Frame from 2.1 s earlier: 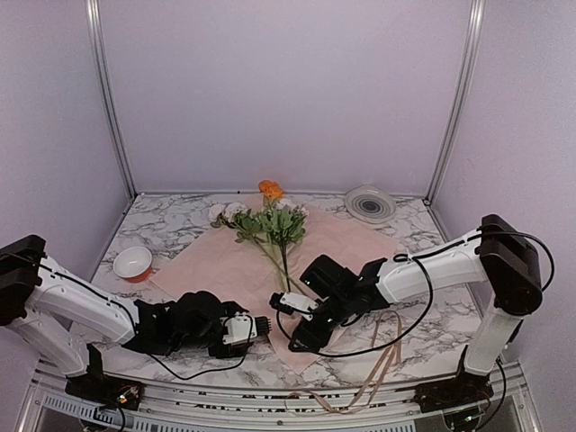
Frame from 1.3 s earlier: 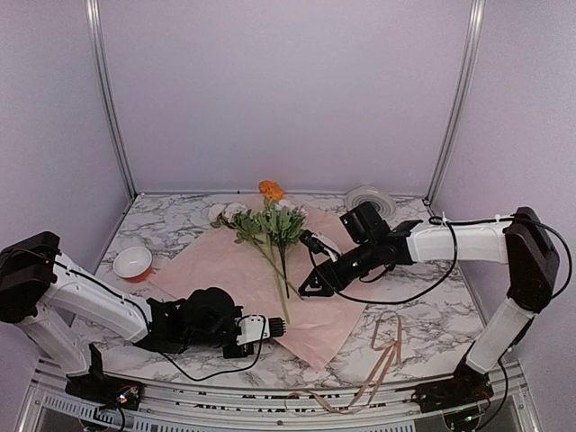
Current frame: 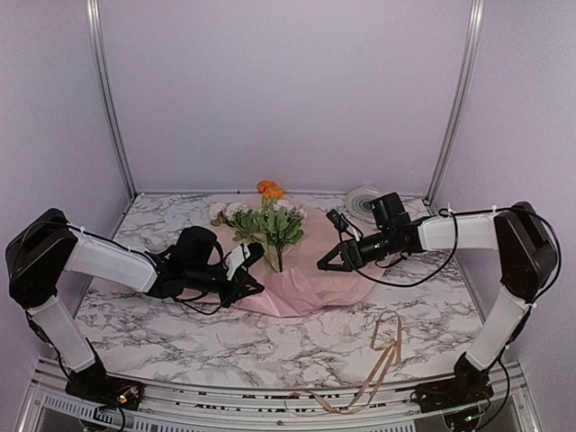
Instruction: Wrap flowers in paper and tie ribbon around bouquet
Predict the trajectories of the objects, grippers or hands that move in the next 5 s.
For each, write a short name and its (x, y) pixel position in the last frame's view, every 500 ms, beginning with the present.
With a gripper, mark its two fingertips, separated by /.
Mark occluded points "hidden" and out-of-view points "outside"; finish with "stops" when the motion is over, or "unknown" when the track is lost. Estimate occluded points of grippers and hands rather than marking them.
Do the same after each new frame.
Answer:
pink wrapping paper: (275, 257) (275, 263) (275, 265) (275, 265) (275, 265) (275, 265) (275, 269) (273, 268) (272, 265) stops
robot's left gripper: (263, 289)/(263, 289) (266, 310)/(266, 311) (255, 310)/(255, 310) (243, 298)/(243, 298) (242, 297)/(243, 297) (238, 295)/(244, 302) (241, 299)/(249, 318) (238, 311)/(248, 332) (242, 324)/(246, 331) (242, 319)/(243, 319) (238, 317)/(239, 317)
robot's right gripper: (318, 267)/(322, 266) (316, 322)/(317, 322) (327, 315)/(329, 315) (314, 285)/(318, 281) (315, 325)/(319, 315) (313, 321)/(313, 321) (326, 330)/(326, 330) (327, 305)/(327, 305) (324, 303)/(324, 303) (323, 308)/(329, 306) (347, 308)/(356, 310)

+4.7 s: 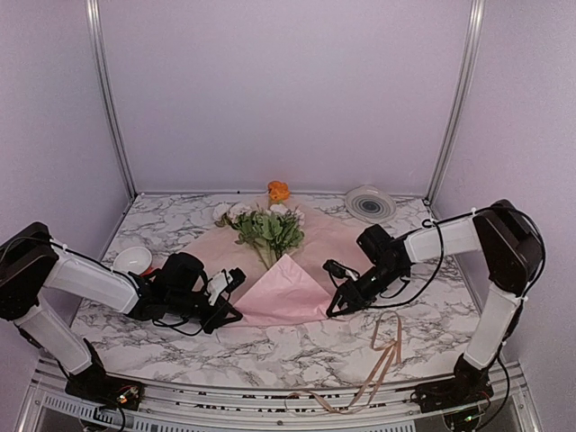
robot's left gripper: (240, 317)/(241, 317) (238, 317)/(239, 317) (240, 313)/(240, 313) (242, 312)/(242, 312) (239, 312)/(240, 313) (239, 312)/(240, 312) (229, 310)/(238, 316) (212, 312)/(222, 315) (199, 307)/(213, 313) (213, 316)/(227, 330) (227, 325)/(227, 325)
robot's right gripper: (329, 314)/(336, 313) (346, 287)/(352, 288) (340, 309)/(342, 309) (351, 303)/(355, 303) (320, 282)/(329, 272) (318, 296)/(324, 290) (318, 287)/(318, 286) (318, 288)/(318, 288) (319, 287)/(319, 286) stops

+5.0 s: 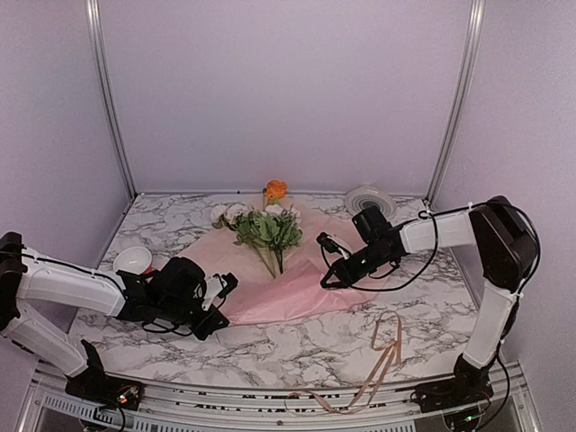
robot's left gripper: (227, 324)/(227, 325) (223, 325)/(223, 325) (221, 324)/(222, 325) (221, 324)/(221, 324) (221, 324)/(221, 324) (219, 322)/(220, 322) (219, 322)/(220, 322) (220, 321)/(220, 322) (219, 319)/(222, 320) (236, 279)/(246, 287) (257, 299)/(264, 306)
robot's right gripper: (323, 284)/(323, 284) (329, 289)/(335, 287) (335, 283)/(344, 280) (342, 300)/(353, 297) (348, 301)/(349, 301) (348, 290)/(352, 289) (334, 306)/(345, 299) (342, 297)/(342, 297) (339, 295)/(339, 295) (341, 294)/(341, 294) (342, 295)/(346, 294)

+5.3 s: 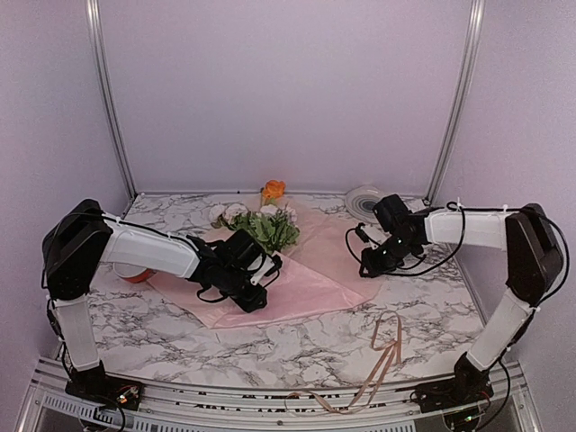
robot's left gripper: (257, 300)/(264, 306) (256, 300)/(264, 306) (279, 302)/(284, 309) (249, 318)/(254, 323) (203, 326)/(210, 330) (279, 279)/(286, 285) (276, 295)/(282, 301) (277, 293)/(284, 300) (308, 284)/(315, 292) (308, 290)/(315, 297) (309, 291)/(316, 299)
robot's right gripper: (359, 275)/(366, 272) (314, 313)/(315, 313) (318, 311)/(318, 311) (317, 311)/(318, 311) (318, 311)/(319, 310) (318, 309)/(320, 309) (342, 301)/(344, 301) (386, 259)/(409, 259) (389, 230)/(408, 236) (364, 288)/(380, 297) (356, 295)/(371, 304)

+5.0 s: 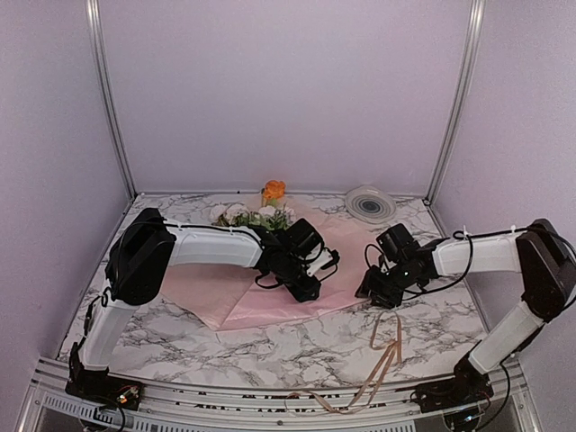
pink wrapping paper: (271, 262) (271, 262) (263, 261) (252, 258) (249, 260) (246, 261) (244, 262) (241, 264) stops
robot's left gripper: (309, 291)/(316, 299) (308, 290)/(315, 298) (308, 288)/(315, 295) (307, 284)/(314, 288) (300, 279)/(309, 283) (267, 269)/(282, 274) (238, 301)/(251, 304) (249, 299)/(250, 299) (234, 285)/(247, 287) (224, 275)/(241, 272) (252, 258)/(259, 255)
robot's right gripper: (356, 294)/(370, 302) (366, 298)/(366, 298) (351, 276)/(352, 276) (320, 269)/(321, 269) (311, 283)/(312, 283) (309, 294)/(309, 294) (306, 297)/(307, 297) (271, 290)/(271, 290) (271, 305)/(271, 304) stops

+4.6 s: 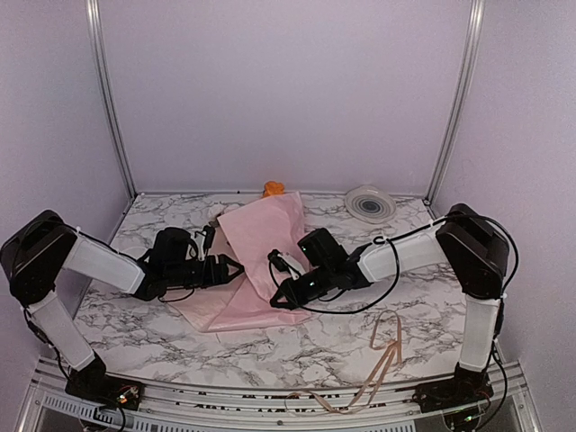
pink wrapping paper: (239, 265) (237, 263) (234, 262) (231, 261) (229, 261) (227, 261) (227, 261) (234, 266) (255, 276) (260, 279) (260, 279)
bunch of white and orange flowers: (256, 230) (256, 230) (251, 229) (248, 228) (246, 228) (246, 228) (246, 228) (256, 232) (280, 240) (286, 242) (286, 242)
robot's left gripper: (227, 273)/(243, 268) (254, 256)/(255, 256) (233, 259)/(233, 259) (222, 268)/(222, 268) (213, 268)/(213, 268) (210, 267)/(211, 267) (210, 267)/(210, 267) (225, 266)/(225, 266) (248, 281)/(248, 281) (248, 281)/(248, 281) (243, 278)/(244, 278)
robot's right gripper: (272, 304)/(272, 304) (274, 307)/(276, 306) (277, 287)/(285, 282) (276, 295)/(282, 291) (285, 300)/(293, 296) (274, 267)/(288, 269) (268, 272)/(269, 272) (285, 279)/(285, 279) (315, 306)/(319, 307) (291, 287)/(296, 284) (292, 337)/(294, 335)

